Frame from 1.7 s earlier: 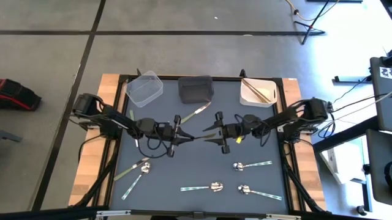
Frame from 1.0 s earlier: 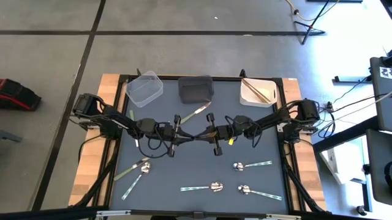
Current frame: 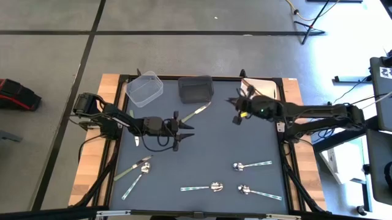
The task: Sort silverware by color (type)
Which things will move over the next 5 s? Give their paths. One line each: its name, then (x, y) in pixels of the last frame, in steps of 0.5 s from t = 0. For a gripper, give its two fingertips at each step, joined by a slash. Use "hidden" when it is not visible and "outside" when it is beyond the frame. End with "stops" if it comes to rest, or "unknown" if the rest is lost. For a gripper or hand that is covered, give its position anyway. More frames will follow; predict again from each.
wooden chopstick: (233, 102) (249, 94) hidden hidden hidden hidden (256, 91) stops
green-handled knife: (195, 113) (195, 113) (195, 113) (195, 113) (196, 113) (196, 113) (197, 113) (197, 113) (197, 114) (196, 103) (195, 91)
robot's left gripper: (194, 129)/(194, 134) (194, 128)/(194, 133) (194, 128)/(194, 133) (194, 128)/(194, 133) (189, 121)/(190, 126) (186, 114)/(188, 117) (188, 117)/(190, 120) (190, 119)/(190, 120) (192, 118)/(193, 119) (187, 94)/(188, 95) (189, 84)/(189, 85)
robot's right gripper: (228, 99)/(229, 99) (257, 88)/(257, 88) (261, 93)/(262, 93) (259, 92)/(262, 89) (225, 102)/(227, 97) (218, 115)/(219, 109) stops

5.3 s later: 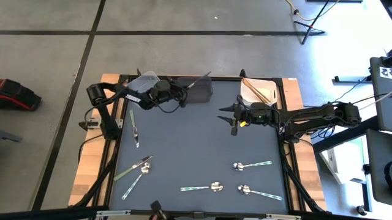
green-handled knife: (132, 168) (132, 168) (132, 168) (133, 168) (133, 168) (134, 167) (133, 167) (134, 165) (146, 147) (162, 124) (175, 103)
robot's left gripper: (188, 87)/(189, 88) (183, 86)/(185, 90) (172, 124)/(173, 129) (140, 155)/(142, 158) (125, 165)/(128, 168) (127, 170)/(130, 173) (128, 169)/(130, 172) (129, 167)/(130, 169) (143, 153)/(144, 155) (162, 122)/(163, 124) (182, 93)/(183, 95)
robot's right gripper: (218, 116)/(219, 110) (218, 116)/(219, 110) (217, 125)/(217, 118) (218, 129)/(217, 122) (218, 127)/(217, 121) (218, 128)/(217, 121) (218, 128)/(217, 121) (218, 127)/(217, 121) (219, 138)/(218, 132) (220, 141)/(219, 135) (219, 142)/(219, 136)

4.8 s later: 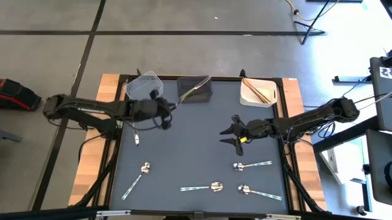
green-handled knife: (172, 109) (179, 94) (187, 84) (193, 83) stops
robot's left gripper: (176, 104)/(176, 107) (187, 82)/(188, 84) (186, 85)/(187, 87) (185, 85)/(188, 90) (179, 90)/(182, 96) (157, 114)/(160, 118) (139, 118)/(144, 121) (131, 117)/(136, 119) (130, 120)/(135, 123) (133, 122)/(136, 125) (136, 125)/(138, 126)

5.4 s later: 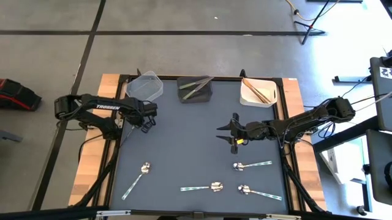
green-handled knife: (132, 129) hidden hidden (177, 97) (182, 92) (191, 86) (194, 86) (197, 87) stops
robot's left gripper: (137, 124)/(138, 125) (139, 124)/(140, 125) (161, 114)/(161, 115) (182, 102)/(183, 104) (191, 88)/(191, 89) (196, 77)/(196, 78) (193, 76)/(195, 80) (196, 98)/(197, 103) (190, 151)/(189, 157) (192, 161)/(191, 167) (194, 162)/(194, 168)
robot's right gripper: (216, 136)/(217, 130) (216, 136)/(217, 130) (216, 136)/(217, 130) (216, 135)/(217, 129) (216, 135)/(217, 129) (219, 137)/(220, 132) (219, 140)/(220, 134) (221, 141)/(221, 136) (243, 162)/(242, 156) (260, 170)/(259, 164) (256, 166)/(256, 160)

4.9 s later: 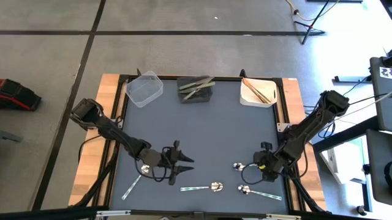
spoon with teal patterned handle: (252, 165) (243, 160) (235, 156) (224, 138) (212, 137) (201, 136) (191, 134) (170, 112) (147, 88) (143, 83) (144, 88)
robot's left gripper: (194, 162)/(193, 168) (194, 160)/(194, 166) (193, 148)/(195, 153) (196, 137)/(198, 143) (202, 135)/(203, 142) (203, 136)/(204, 141) (202, 134)/(202, 136) (177, 111)/(178, 112) (154, 87)/(155, 88) (145, 83)/(146, 84) (140, 88)/(142, 90)
robot's right gripper: (258, 168)/(258, 162) (256, 163)/(256, 163) (234, 155)/(234, 154) (217, 135)/(217, 134) (203, 137)/(203, 137) (200, 137)/(200, 136) (200, 139)/(200, 133) (215, 136)/(215, 128) (216, 121)/(218, 114) (216, 108)/(219, 101) (216, 106)/(218, 99)

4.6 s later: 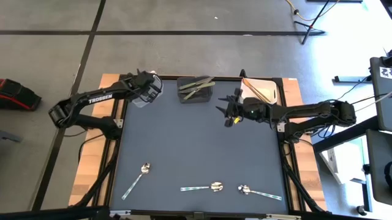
spoon with teal patterned handle: (143, 84) (145, 90) stops
spoon with teal patterned handle: (136, 180) (136, 180) (136, 180) (136, 180) (136, 180) (135, 179) (133, 177) (132, 176) (132, 175) (142, 153) (155, 128)
robot's left gripper: (144, 85)/(145, 86) (140, 87)/(142, 89) (168, 107)/(169, 110) (165, 151)/(166, 155) (141, 182)/(144, 185) (134, 181)/(137, 183) (130, 177)/(133, 180) (132, 172)/(135, 174) (135, 173)/(136, 176) (146, 167)/(146, 168) (164, 133)/(165, 134)
robot's right gripper: (216, 106)/(218, 99) (216, 106)/(218, 99) (214, 110)/(215, 103) (213, 128)/(213, 120) (214, 135)/(214, 127) (215, 135)/(215, 128) (215, 135)/(215, 128) (215, 135)/(215, 128) (216, 137)/(215, 129) (216, 136)/(215, 128) (215, 128)/(215, 120)

